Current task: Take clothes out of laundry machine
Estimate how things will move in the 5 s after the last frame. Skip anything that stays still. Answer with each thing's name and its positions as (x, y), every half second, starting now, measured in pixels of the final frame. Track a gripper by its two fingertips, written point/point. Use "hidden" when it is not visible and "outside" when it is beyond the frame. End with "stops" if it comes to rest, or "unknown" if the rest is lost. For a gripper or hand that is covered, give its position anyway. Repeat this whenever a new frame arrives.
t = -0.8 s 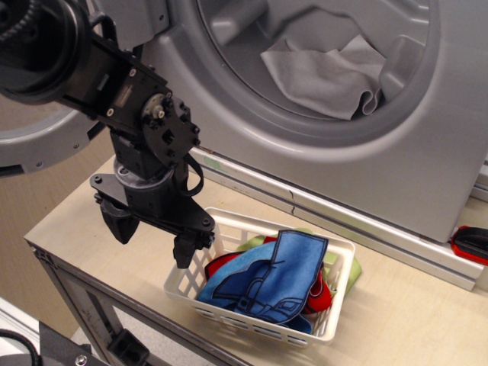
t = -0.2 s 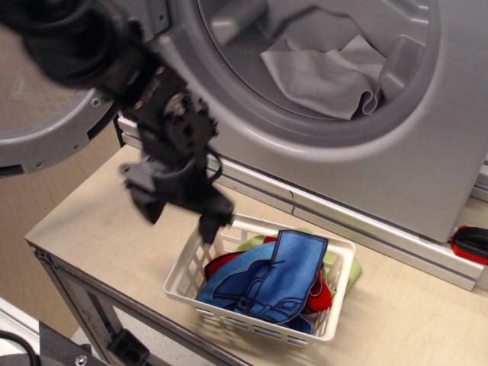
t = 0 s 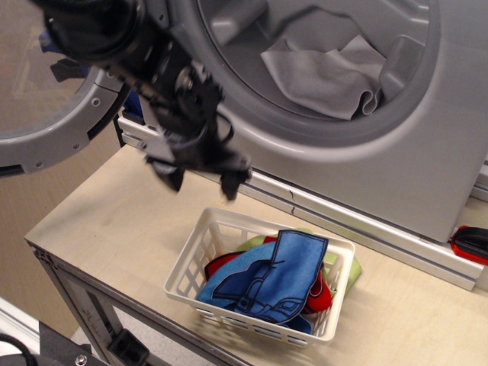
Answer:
gray cloth: (326, 78) (326, 78) (326, 78) (326, 78) (326, 79) (325, 80) (324, 81) (322, 83) (316, 130) (270, 191) (264, 221)
black robot gripper: (176, 191)/(230, 200) (199, 139)/(250, 135) (232, 98)/(287, 87) (263, 93)/(320, 81) (290, 114)/(346, 104) (297, 124)/(343, 116) (295, 122)/(323, 117) (302, 121)/(315, 118) (279, 151)/(289, 149) (235, 194)/(246, 194) (234, 239)/(246, 240)

